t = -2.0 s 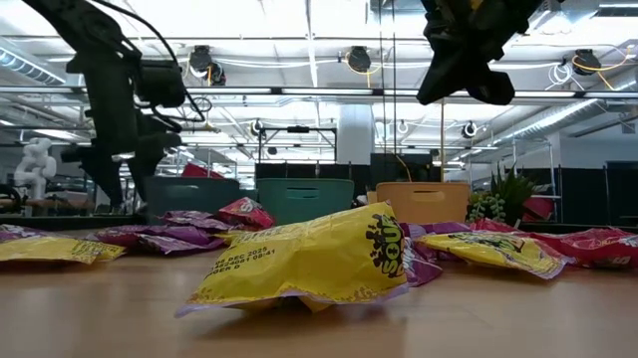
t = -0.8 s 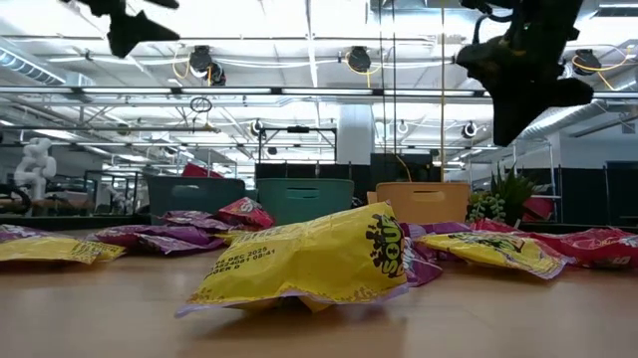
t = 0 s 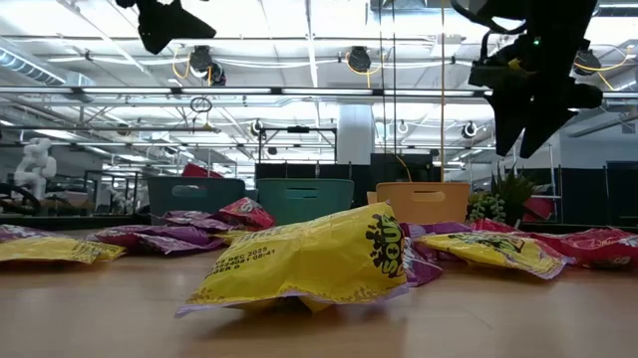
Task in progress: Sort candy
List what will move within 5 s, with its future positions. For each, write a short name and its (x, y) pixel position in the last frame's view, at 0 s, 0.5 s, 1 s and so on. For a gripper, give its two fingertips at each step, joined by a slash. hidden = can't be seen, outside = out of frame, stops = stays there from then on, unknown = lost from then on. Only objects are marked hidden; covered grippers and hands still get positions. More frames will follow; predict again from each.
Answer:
red candy bag: (495, 230) (495, 230) (505, 219) (515, 208) (525, 197) (484, 115) (440, 100) (422, 121) hidden hidden hidden
robot's left gripper: (214, 33)/outside (227, 20)/outside (212, 31)/outside (206, 39)/outside (207, 40)/outside (201, 51)/(170, 10) (216, 75)/(207, 36) (204, 124)/(220, 102) (183, 138)/(207, 117) (160, 141)/(186, 116) (60, 158)/(92, 138)
robot's right gripper: (500, 156)/(522, 158) (491, 153)/(513, 157) (498, 204)/(524, 204) (513, 242)/(533, 243) (525, 186)/(525, 186) (484, 107)/(484, 107) (431, 94)/(431, 94) (422, 121)/(422, 121) (418, 148)/(420, 149) (430, 134)/(442, 137) (458, 106)/(471, 111)

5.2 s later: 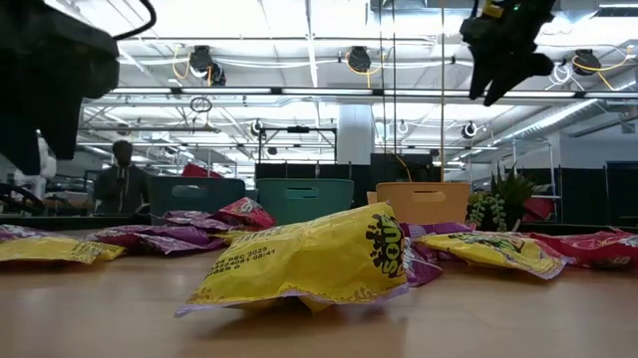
purple candy bag: (20, 237) (20, 237) hidden hidden (10, 239) (10, 239) (10, 239) (14, 239) (22, 239) (23, 231) (42, 182)
robot's left gripper: (37, 177)/(69, 163) (23, 206)/(55, 203) (11, 246)/(38, 256) (3, 236)/(9, 237) (35, 169)/(36, 168) (48, 143)/(53, 140) (0, 181)/(15, 184) outside/(7, 249) outside/(16, 254) (9, 245)/(11, 245) (38, 188)/(40, 189)
robot's right gripper: (472, 100)/(485, 106) (502, 109)/(516, 117) (506, 99)/(520, 115) (519, 63)/(528, 86) (538, 70)/(542, 92) (534, 83)/(540, 103) (531, 87)/(537, 108) (535, 86)/(540, 108) stops

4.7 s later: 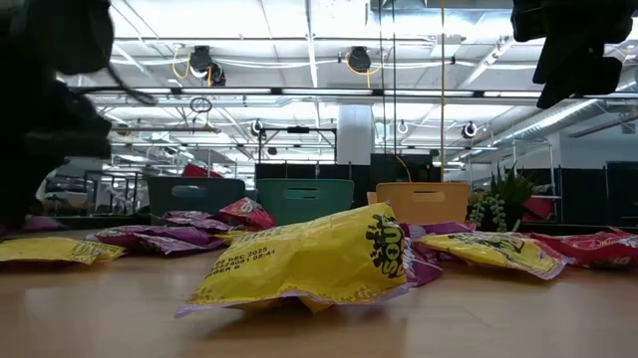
purple candy bag: (22, 225) (56, 154) (196, 124) hidden hidden hidden hidden hidden hidden hidden hidden
robot's left gripper: (13, 224)/(15, 225) (68, 145)/(69, 145) (200, 118)/(200, 118) (222, 123)/(229, 122) (217, 125)/(223, 125) (207, 102)/(210, 96) (181, 91)/(185, 79) (172, 84)/(174, 71) (170, 86)/(170, 74) stops
robot's right gripper: (538, 85)/(541, 106) (536, 84)/(540, 106) (505, 69)/(514, 93) (501, 69)/(515, 94) (499, 80)/(506, 100) (453, 111)/(454, 124) (386, 140)/(388, 148) (303, 204)/(311, 203) (307, 264)/(310, 264) (299, 94)/(299, 94) (314, 124)/(319, 126)

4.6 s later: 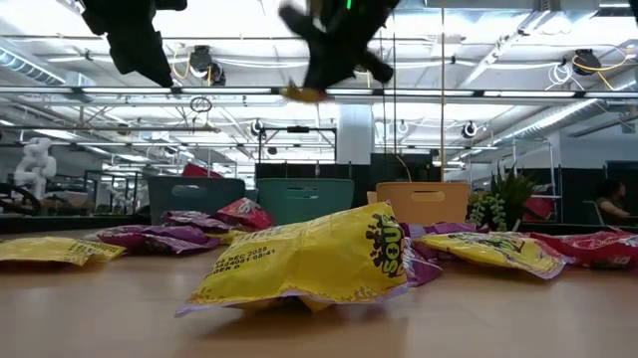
red candy bag: (548, 242) (548, 242) (548, 242) (548, 242) (547, 230) (544, 200) (541, 171) (485, 97) (426, 122) (409, 173) hidden
robot's left gripper: (171, 85)/(168, 74) (169, 85)/(166, 73) (171, 85)/(168, 74) (171, 85)/(168, 74) (174, 83)/(172, 71) (175, 82)/(173, 70) (187, 68)/(187, 52) (181, 74)/(188, 57) (193, 72)/(200, 56) (189, 77)/(195, 62) (185, 88)/(190, 71)
robot's right gripper: (305, 100)/(305, 100) (312, 124)/(321, 128) (330, 121)/(350, 127) (423, 125)/(447, 130) (506, 175)/(532, 180) (522, 251)/(542, 254) (547, 217)/(548, 217) (474, 104)/(475, 104) (418, 129)/(419, 129) (409, 133)/(419, 136) (404, 130)/(420, 135)

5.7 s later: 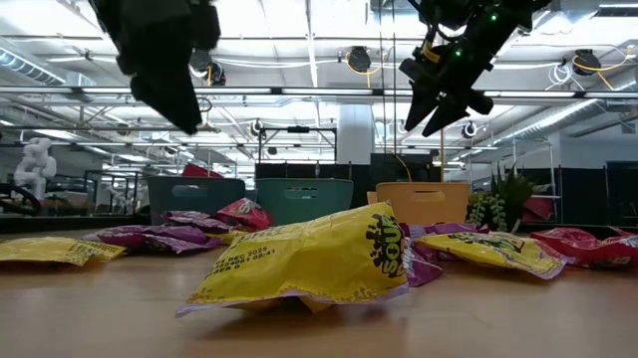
purple candy bag: (194, 222) (192, 224) (189, 223) (193, 175) (202, 123) (212, 133) hidden hidden hidden hidden hidden
red candy bag: hidden hidden hidden hidden hidden hidden hidden hidden hidden (453, 151) (435, 130)
red candy bag: (245, 215) (245, 215) (231, 218) (244, 208) (247, 215) stops
yellow candy bag: (58, 250) (58, 250) (45, 253) (38, 255) stops
purple candy bag: (155, 240) (155, 240) (134, 241) (128, 242) stops
robot's left gripper: (195, 135)/(200, 126) (201, 212)/(208, 220) (194, 223)/(195, 224) (206, 164)/(206, 164) (213, 99)/(213, 99) (217, 122)/(220, 121) (215, 135)/(221, 134) (210, 137)/(216, 136) (212, 120)/(218, 118) (208, 104)/(214, 100) (208, 104)/(214, 100)
robot's right gripper: (406, 131)/(422, 136) (409, 135)/(424, 141) (412, 137)/(427, 143) (412, 137)/(427, 143) (411, 137)/(427, 143) (407, 129)/(424, 140) (401, 112)/(418, 128) (415, 148)/(432, 160) (446, 248)/(464, 246) (468, 215)/(471, 215) (433, 120)/(434, 121)

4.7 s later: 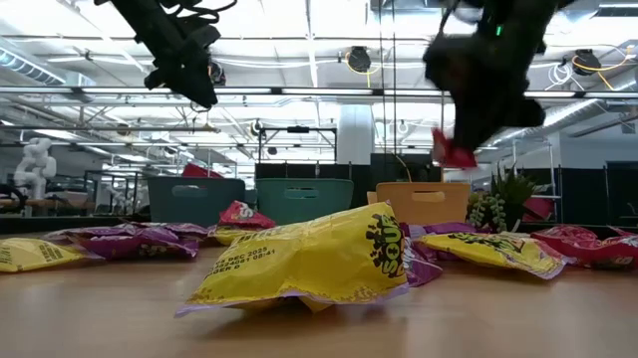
red candy bag: (453, 151) (424, 115) hidden hidden hidden hidden hidden hidden hidden hidden hidden
yellow candy bag: (495, 242) (495, 242) (495, 242) (495, 242) (495, 242) (495, 242) (495, 242) (455, 161) (378, 124) (311, 146) hidden
robot's left gripper: (208, 104)/(214, 100) (208, 104)/(214, 101) (208, 104)/(214, 101) (208, 104)/(214, 101) (208, 104)/(214, 101) (210, 102)/(211, 99) (214, 78)/(211, 71) (189, 77)/(181, 68) (168, 91)/(157, 82) (193, 88)/(183, 80) (180, 77)/(170, 68)
robot's right gripper: (454, 159)/(455, 160) (423, 124)/(423, 125) (419, 132)/(430, 136) (409, 127)/(428, 139) (419, 115)/(426, 131) (486, 188)/(477, 195) (507, 276)/(491, 268) (494, 185)/(494, 185) (352, 110)/(352, 110) (309, 148)/(315, 151) (347, 124)/(361, 131)

